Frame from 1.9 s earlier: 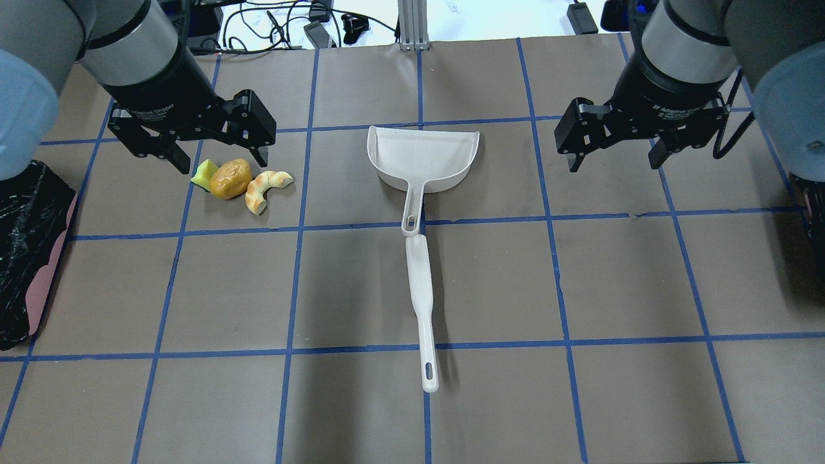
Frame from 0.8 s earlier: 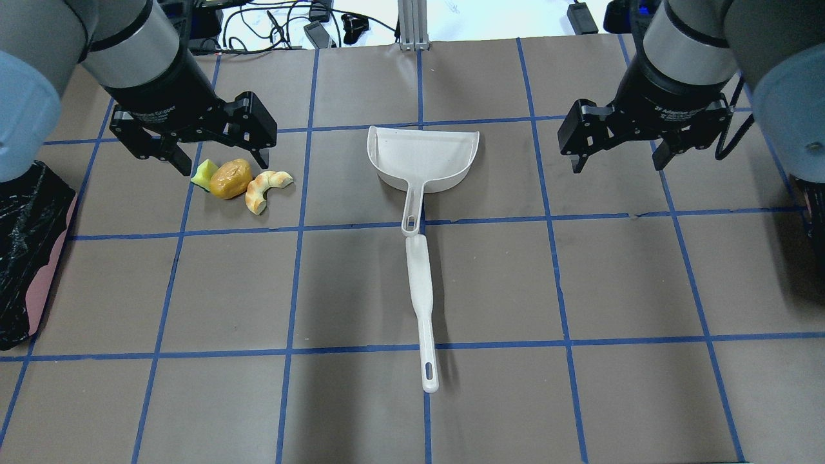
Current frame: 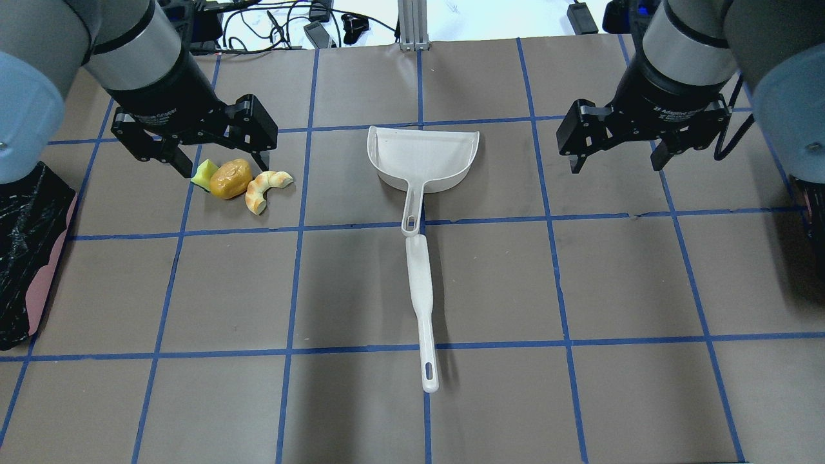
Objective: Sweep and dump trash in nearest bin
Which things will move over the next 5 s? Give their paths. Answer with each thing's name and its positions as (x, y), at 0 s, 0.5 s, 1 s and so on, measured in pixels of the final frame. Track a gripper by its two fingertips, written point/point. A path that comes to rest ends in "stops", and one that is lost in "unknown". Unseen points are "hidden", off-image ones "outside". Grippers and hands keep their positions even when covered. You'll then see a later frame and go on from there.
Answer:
white dustpan: (421, 162) (421, 162) (421, 162) (421, 162) (421, 162) (421, 162) (421, 162) (421, 162) (422, 162) (424, 156) (405, 132)
robot's left gripper: (195, 173)/(265, 166) (197, 177)/(266, 171) (208, 164)/(272, 158) (242, 130)/(297, 123) (302, 133)/(350, 128) (362, 159)/(408, 157) (389, 185)/(434, 186) (393, 198)/(435, 200) (396, 203)/(430, 204) (406, 200)/(422, 201) (371, 169)/(387, 172)
robot's right gripper: (576, 167)/(651, 165) (543, 184)/(614, 181) (483, 240)/(547, 234) (439, 297)/(498, 290) (402, 337)/(456, 329) (404, 358)/(456, 350) (399, 370)/(452, 360) (404, 373)/(444, 364) (414, 370)/(429, 366) (415, 366)/(431, 363) (432, 366)/(448, 363)

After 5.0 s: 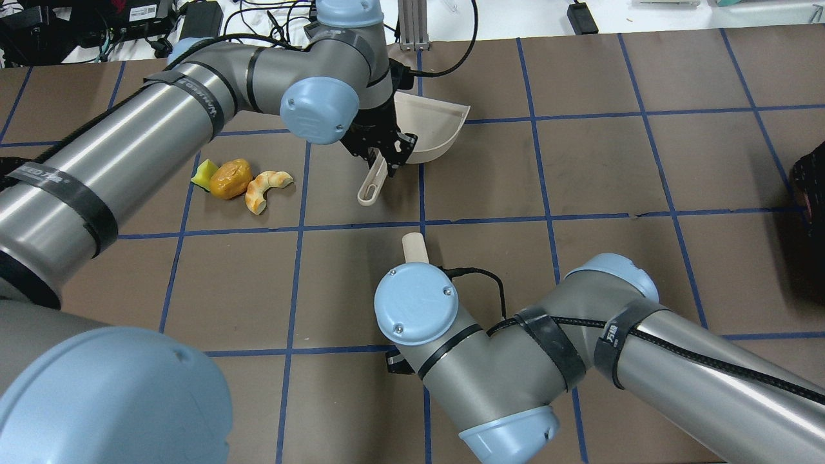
white dustpan: (410, 133) (340, 115) (260, 113) (176, 131) (124, 155) (115, 176) (122, 183) (128, 184) (136, 184) (145, 182) (145, 182)
white brush: (424, 302) (453, 272) (453, 221) (423, 189) (398, 183) (363, 187) (324, 196) (297, 204) (271, 210) (254, 210) (234, 208)
yellow-green sponge piece: (205, 175) (205, 175) (205, 175) (205, 175) (205, 175) (205, 175) (205, 175) hidden hidden (204, 173) (187, 172)
orange-brown bread roll: (231, 178) (231, 178) (231, 178) (231, 178) (231, 178) (231, 178) (231, 178) hidden (231, 178) (228, 177) (213, 172)
small croissant: (264, 188) (264, 188) (264, 188) (264, 188) (264, 188) (264, 188) hidden hidden (263, 188) (256, 186) (236, 183)
robot's left gripper: (376, 171)/(392, 174) (298, 148)/(312, 153) (202, 146)/(213, 154) (103, 153)/(107, 164) (45, 156)/(42, 169) (43, 166)/(37, 178) (54, 170)/(48, 182) (64, 171)/(58, 183) (73, 169)/(67, 181) (84, 169)/(79, 182) (86, 171)/(81, 183)
robot's right gripper: (431, 367)/(447, 363) (453, 341)/(470, 339) (451, 287)/(468, 286) (415, 253)/(431, 251) (377, 243)/(392, 246) (334, 240)/(348, 246) (294, 251)/(306, 257) (271, 262)/(283, 268) (245, 266)/(257, 273) (240, 263)/(253, 267) (224, 252)/(237, 256)

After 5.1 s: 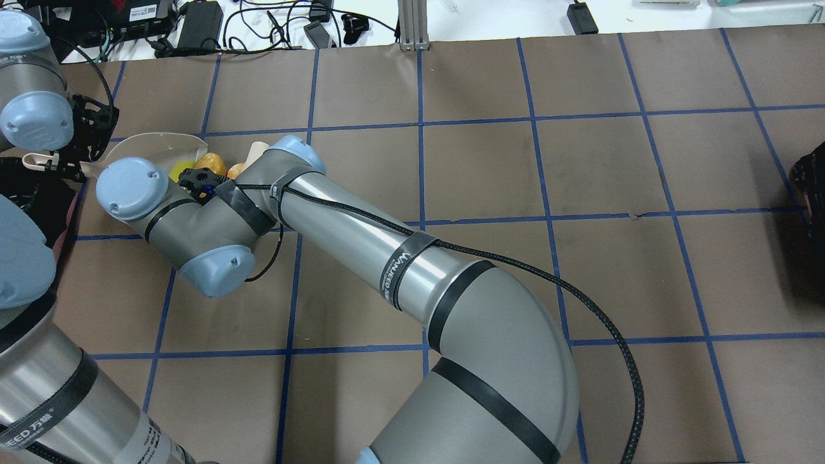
white brush: (229, 208) (212, 204) (192, 209) (173, 213) (155, 216) (151, 214) hidden (241, 187) (243, 170) (245, 162) (244, 162)
yellow-green sponge piece: (183, 171) (172, 167) (163, 166) (157, 163) (152, 159) (151, 158) (152, 157) hidden hidden (153, 164) (154, 163)
orange-brown bread roll: (210, 171) (200, 164) (193, 159) (200, 153) (207, 147) hidden hidden hidden hidden hidden hidden
small croissant: (232, 182) (217, 180) hidden hidden (151, 189) (151, 189) hidden (154, 192) stops
robot's right gripper: (221, 252)/(234, 255) (200, 250)/(213, 252) (178, 259)/(192, 262) (151, 272)/(166, 275) (130, 273)/(146, 276) (140, 275)/(156, 278) (194, 244)/(208, 247) (217, 224)/(229, 230) (217, 207)/(230, 212) (214, 199)/(227, 204) (217, 201)/(231, 205)

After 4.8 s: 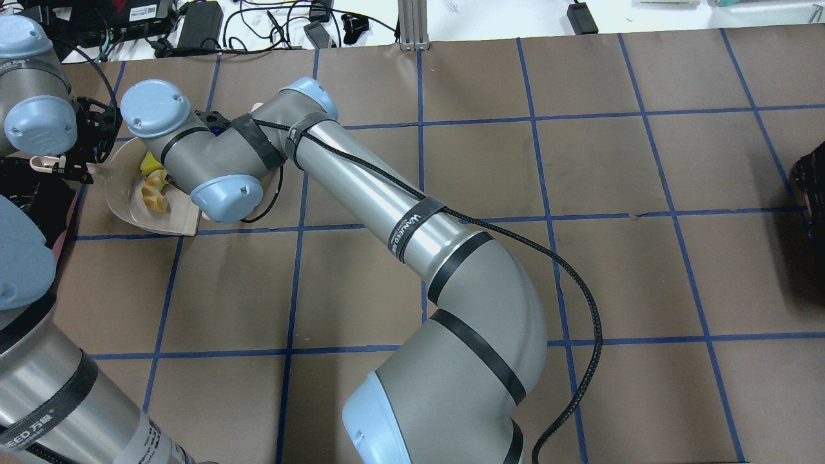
white dustpan: (152, 183) (153, 183) (153, 183) (153, 183) (153, 182) (153, 182) (155, 179) (155, 168) (110, 160) (30, 180) hidden
white brush: (245, 162) (243, 162) (239, 161) (222, 172) (194, 191) (195, 188) (229, 166) (277, 138) (352, 97) (416, 149) (441, 200)
yellow-green sponge piece: (153, 164) (155, 162) (155, 161) hidden (157, 155) hidden hidden (151, 147) (101, 143) hidden hidden
orange-brown bread roll: hidden hidden hidden hidden (178, 153) hidden hidden (181, 146) (133, 133) hidden hidden
small croissant: (155, 192) (156, 190) (157, 189) (155, 190) hidden hidden hidden (155, 181) (110, 177) hidden hidden
robot's left gripper: (93, 172)/(88, 185) (94, 172)/(89, 184) (94, 172)/(89, 184) (94, 171)/(89, 184) (93, 171)/(89, 184) (93, 171)/(89, 183) (93, 170)/(88, 183) (101, 162)/(97, 175) (43, 170)/(40, 184) outside outside
robot's right gripper: (216, 201)/(229, 205) (223, 198)/(236, 200) (224, 198)/(237, 199) (211, 210)/(225, 211) (182, 242)/(196, 242) (174, 243)/(189, 244) (207, 228)/(222, 228) (264, 199)/(280, 199) (346, 179)/(363, 179) (420, 218)/(438, 217) (436, 272)/(454, 273)

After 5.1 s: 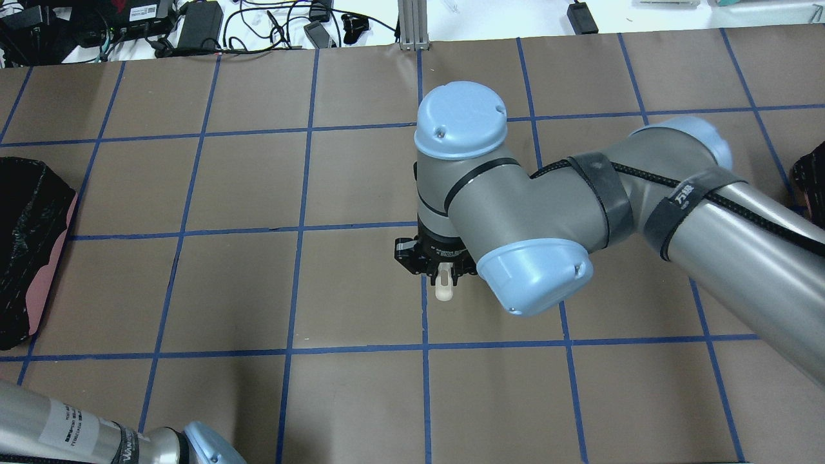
white dustpan: hidden hidden hidden hidden hidden hidden hidden (34, 82) (117, 74) (201, 79) (288, 103)
white brush: (441, 210) (429, 245) (428, 270) (427, 285) (425, 292) (424, 298) (423, 302) (422, 303) (419, 306) stops
robot's left gripper: outside outside outside outside outside outside outside outside (65, 108)/(75, 120) (157, 125)/(171, 130) (257, 147)/(272, 149)
robot's right gripper: (435, 280)/(453, 280) (425, 310)/(442, 310) (421, 330)/(438, 330) (421, 351)/(437, 351) (419, 355)/(435, 354) (419, 357)/(436, 357) (420, 362)/(436, 361) (420, 363)/(437, 362) (419, 364)/(438, 363) (414, 362)/(440, 361) (409, 349)/(443, 347)

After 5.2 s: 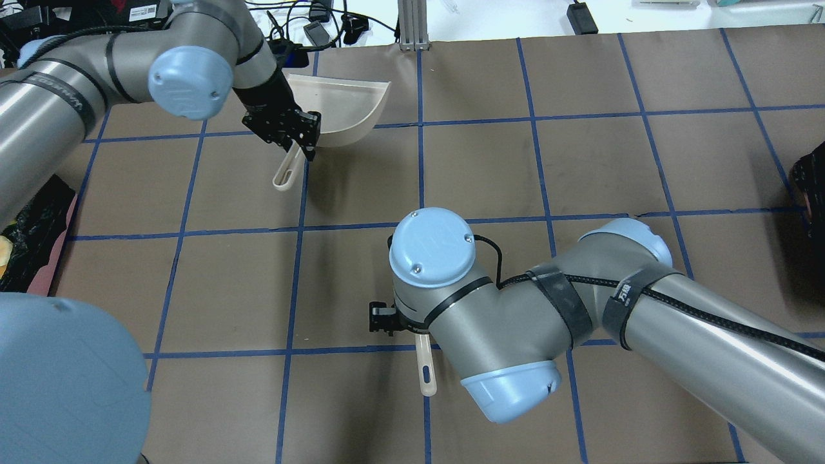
white dustpan: (329, 115) (389, 145) (413, 154) stops
robot's left gripper: (299, 158)/(315, 159) (368, 187)/(384, 188) (394, 194)/(410, 195) (402, 193)/(418, 193) (405, 195)/(422, 195) (394, 181)/(440, 180) (356, 198)/(413, 199) (309, 242)/(374, 245) (262, 227)/(328, 226) (244, 176)/(311, 177) (235, 166)/(302, 166)
robot's right gripper: (395, 328)/(447, 327) (413, 282)/(473, 279) (468, 252)/(529, 242) (512, 226)/(573, 214) (586, 181)/(651, 169) (601, 164)/(673, 162) (584, 170)/(656, 167) (582, 178)/(655, 174) (581, 186)/(653, 180) stops

